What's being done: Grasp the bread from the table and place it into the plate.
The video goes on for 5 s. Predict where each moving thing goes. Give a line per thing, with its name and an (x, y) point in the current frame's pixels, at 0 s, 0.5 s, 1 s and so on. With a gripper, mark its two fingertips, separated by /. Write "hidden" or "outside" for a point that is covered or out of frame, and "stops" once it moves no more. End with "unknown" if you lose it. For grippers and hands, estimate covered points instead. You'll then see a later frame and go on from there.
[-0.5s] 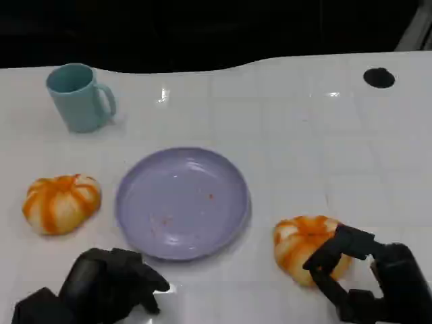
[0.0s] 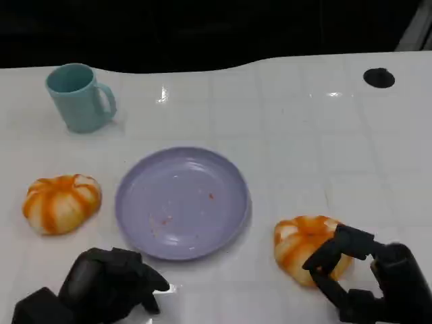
orange-striped bread roll: (313, 251) (313, 251) (313, 251) (313, 251) (313, 251) (311, 250) (309, 252) (300, 236) (265, 204) (221, 186) (196, 185)
right gripper: (312, 271)/(304, 267) (305, 275)/(291, 250) (299, 279)/(279, 234) (314, 294)/(279, 214) (319, 301)/(277, 227) (321, 293)/(283, 226) (313, 286)/(286, 240) (302, 270)/(281, 227) (265, 240)/(248, 197) (224, 220)/(204, 179) (207, 213)/(179, 165)

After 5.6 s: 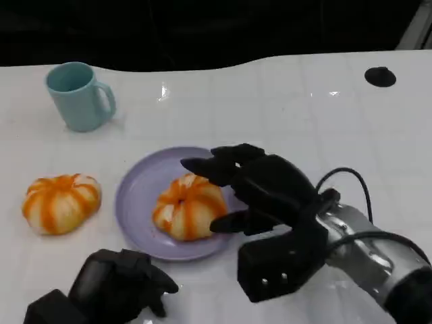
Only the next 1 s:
right gripper: (210, 227)/(181, 162) (244, 236)/(220, 188) (289, 252)/(274, 240)

